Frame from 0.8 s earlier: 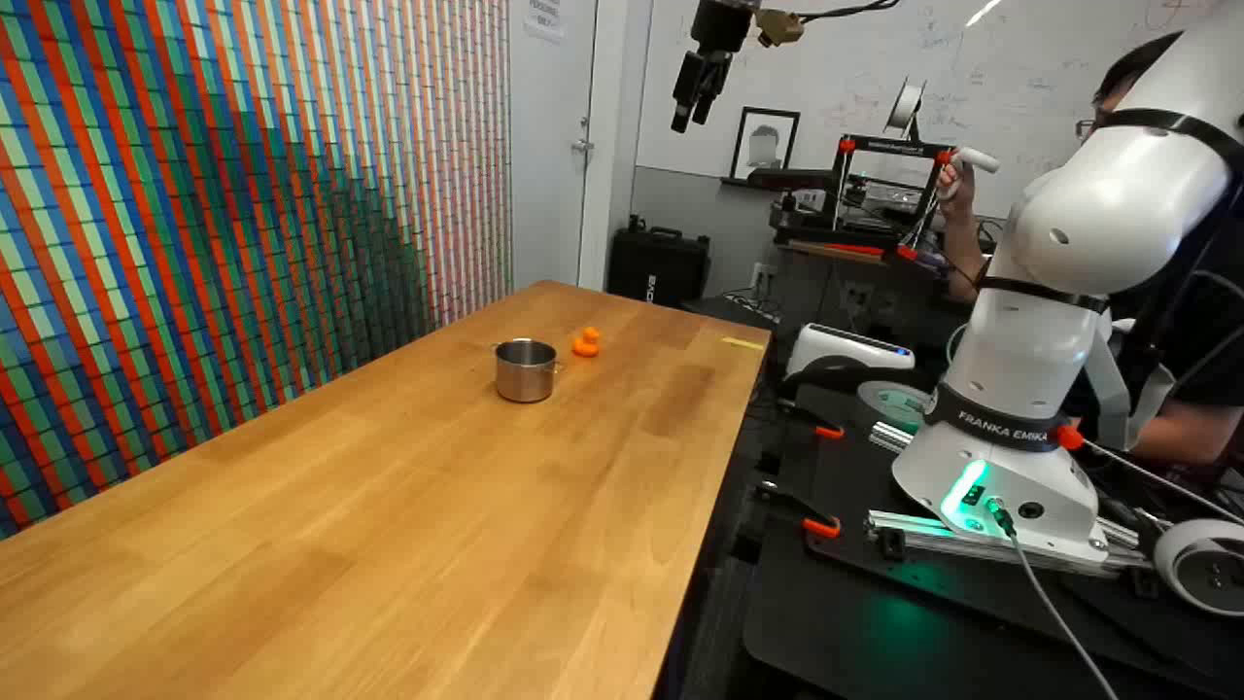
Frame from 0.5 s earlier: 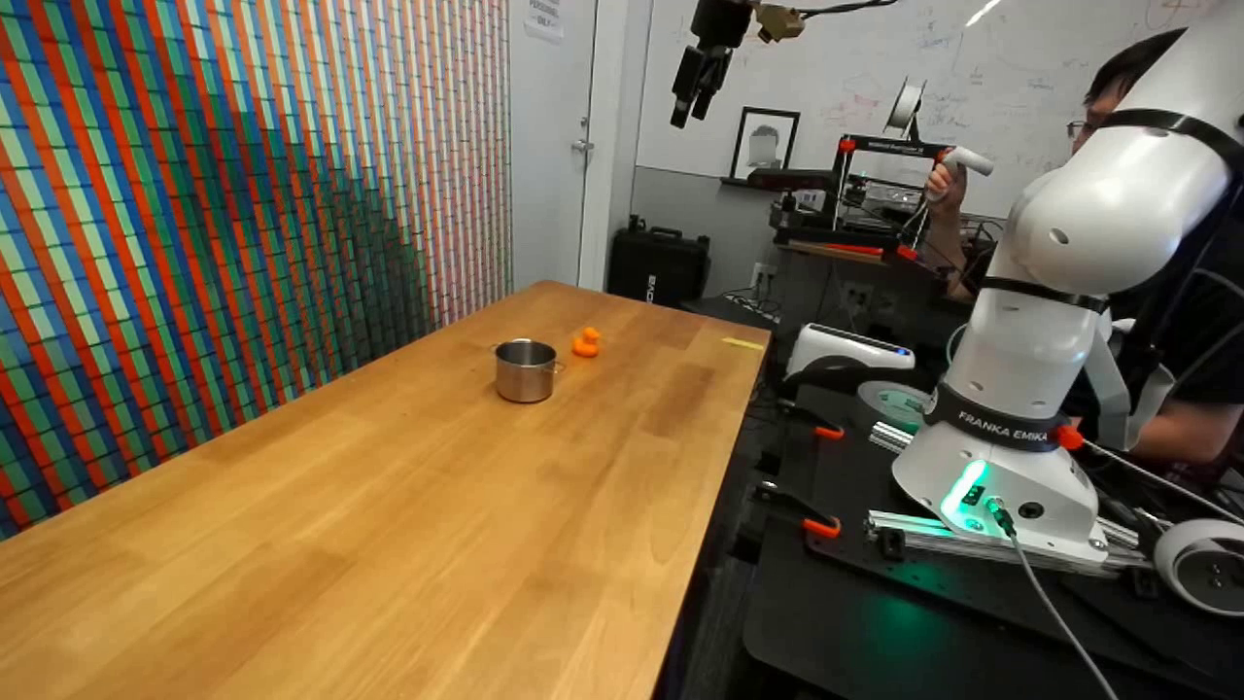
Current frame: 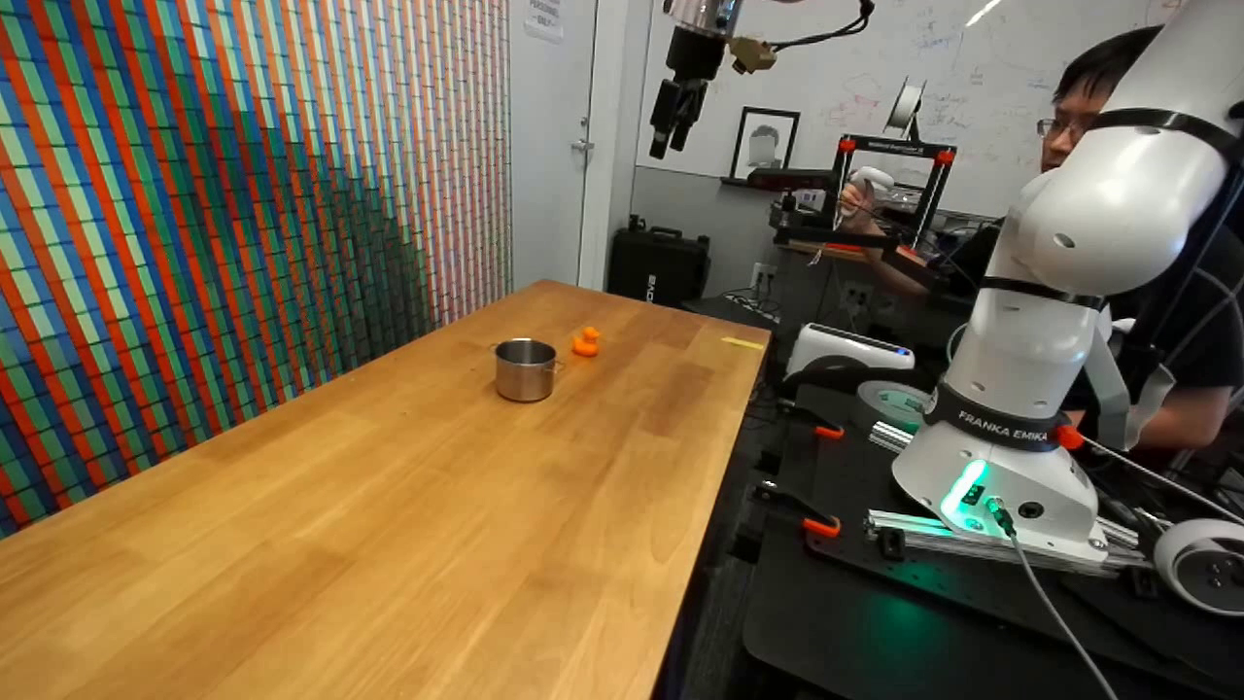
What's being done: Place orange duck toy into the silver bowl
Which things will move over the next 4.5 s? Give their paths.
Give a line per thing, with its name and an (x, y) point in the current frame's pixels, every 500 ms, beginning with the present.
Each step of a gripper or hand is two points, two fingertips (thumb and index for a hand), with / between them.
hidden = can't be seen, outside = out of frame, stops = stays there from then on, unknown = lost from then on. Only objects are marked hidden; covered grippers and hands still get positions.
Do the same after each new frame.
orange duck toy: (585, 342) (585, 342) (585, 342) (585, 342) (583, 337) (580, 331) (554, 309) (535, 307) hidden hidden
human hand: (861, 183)/(844, 193) (819, 219)/(800, 223) (796, 239)/(777, 247) (778, 258)/(760, 266) (794, 236)/(777, 245) (811, 214)/(793, 223) (809, 212)/(791, 224) (797, 213)/(778, 227) (805, 195)/(786, 209) (852, 168)/(832, 182)
gripper: (676, 149)/(658, 158) (637, 236)/(618, 246) (614, 294)/(597, 309) (600, 327)/(584, 344) (595, 346)/(586, 357) (584, 340)/(576, 347) (559, 315)/(551, 320) (531, 328)/(521, 331) (534, 325)/(513, 331) (567, 280)/(548, 287)

